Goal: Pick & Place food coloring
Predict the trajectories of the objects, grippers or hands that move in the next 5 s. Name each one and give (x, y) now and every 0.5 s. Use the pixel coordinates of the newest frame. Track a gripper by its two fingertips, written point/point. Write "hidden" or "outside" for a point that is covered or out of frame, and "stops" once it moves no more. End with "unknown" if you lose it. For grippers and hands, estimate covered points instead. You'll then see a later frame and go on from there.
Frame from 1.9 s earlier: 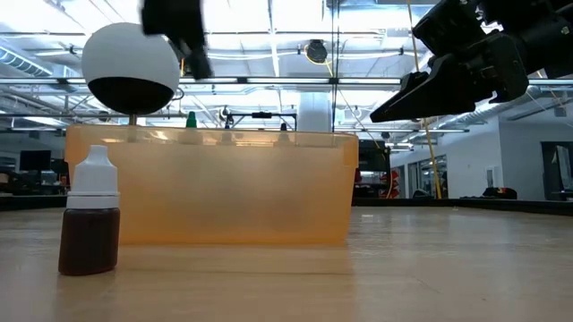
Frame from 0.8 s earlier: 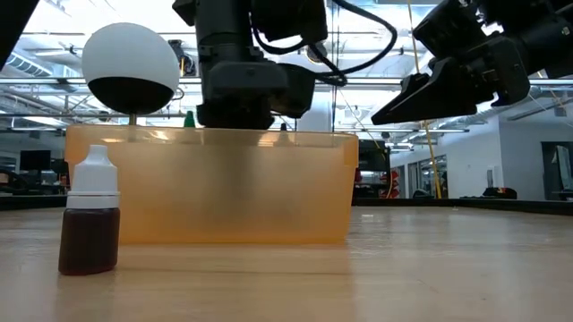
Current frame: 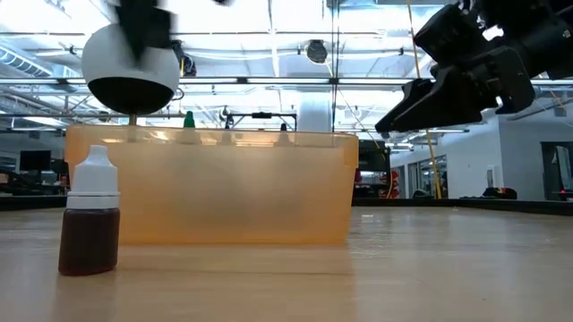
robot's left gripper: (138, 74)/(132, 48) outside outside outside outside outside outside outside outside outside outside
robot's right gripper: (387, 127)/(375, 127) (381, 116)/(370, 118) stops

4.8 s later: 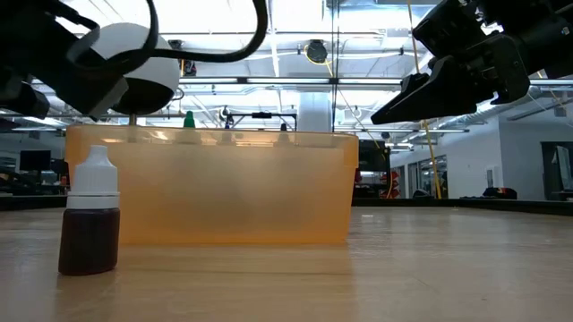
robot's left gripper: outside outside outside outside outside outside outside (7, 114)/outside (172, 116)/(171, 114) (151, 194)/(149, 194) (144, 223)/(139, 224)

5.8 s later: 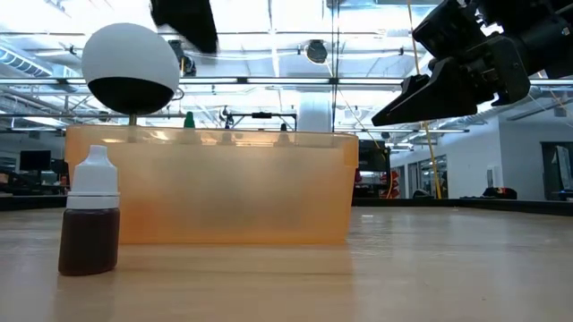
robot's left gripper: (213, 64)/(214, 54) (127, 96)/(129, 91) (135, 104)/(131, 97) (134, 104)/(131, 99) (136, 109)/(135, 105) stops
robot's right gripper: (383, 120)/(372, 122) (372, 102)/(363, 107) (363, 81)/(356, 92) outside/(331, 15) (202, 20)/(174, 42) (135, 124)/(118, 133) (162, 133)/(137, 138) (211, 5)/outside (112, 79)/(80, 59) outside outside/(500, 95)

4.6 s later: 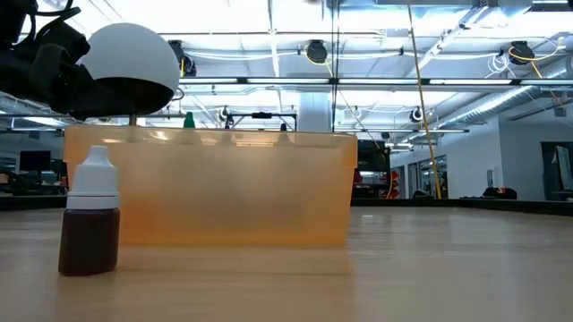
dark food coloring bottle with white cap: (90, 215) (90, 215) (90, 215) (90, 215) (78, 234) (66, 254) (54, 274) (62, 273) (70, 273) stops
robot's left gripper: (136, 109)/(135, 105) (137, 106)/(136, 102) (138, 98)/(135, 93) (96, 86)/(78, 70) (5, 86)/outside (92, 149)/outside (79, 165)/outside (98, 215)/outside (139, 212)/outside (144, 185)/outside (196, 88)/(69, 98)
robot's right gripper: outside (570, 95)/(498, 140) (427, 153)/(394, 173) (424, 145)/(391, 165) (401, 145)/(375, 164) stops

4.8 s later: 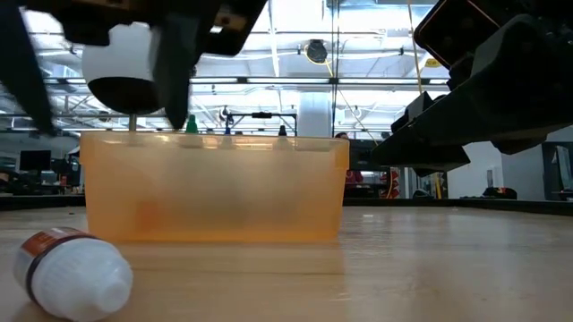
dark food coloring bottle with white cap: (72, 273) (72, 273) (64, 273) (56, 274) (59, 272) (105, 258) (162, 218) (225, 162) (288, 105) (314, 81) (309, 62)
robot's left gripper: (182, 121)/(58, 126) (163, 177)/outside (117, 258)/outside (111, 295)/outside (110, 304)/outside (100, 296)/(39, 297) (252, 82)/(232, 82) (302, 80)/(297, 85) (321, 80)/(318, 85) stops
robot's right gripper: (403, 142)/(375, 161) (406, 151)/(378, 168) (423, 156)/(388, 172) (424, 156)/(388, 172) (423, 155)/(388, 172) (423, 155)/(388, 172) (400, 102)/(367, 122) (338, 94)/(334, 92) (318, 96)/(320, 92) (314, 96)/(316, 92) (323, 84)/(323, 83)

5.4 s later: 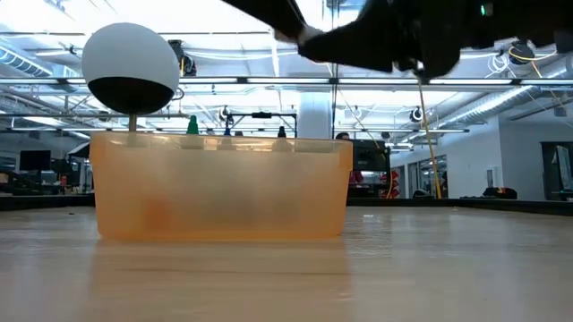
dark food coloring bottle with white cap: (302, 38) (272, 2) (278, 31) (286, 28) (287, 32) (287, 31) (287, 31) hidden hidden hidden hidden
translucent orange plastic bin: (221, 187) (221, 187) (221, 187) (221, 187) (221, 187) (221, 187) (221, 187) (221, 187) (223, 187) (232, 187) (241, 187)
robot's left gripper: (306, 33)/(302, 31) (281, 4)/outside (285, 32)/(280, 30) (293, 29)/(288, 27) (295, 34)/(292, 33) (295, 35)/(292, 32) (297, 34)/(293, 28) (254, 10)/outside (216, 32)/(209, 16) (217, 46)/(213, 33) (217, 47)/(213, 34)
robot's right gripper: (308, 67)/(308, 66) (291, 65)/(291, 65) (292, 67)/(293, 61) (285, 41)/(291, 34) (287, 40)/(291, 36) (289, 40)/(290, 37) (289, 40)/(290, 37) (285, 43)/(286, 40) outside (301, 147)/(296, 145) (335, 199)/(328, 196)

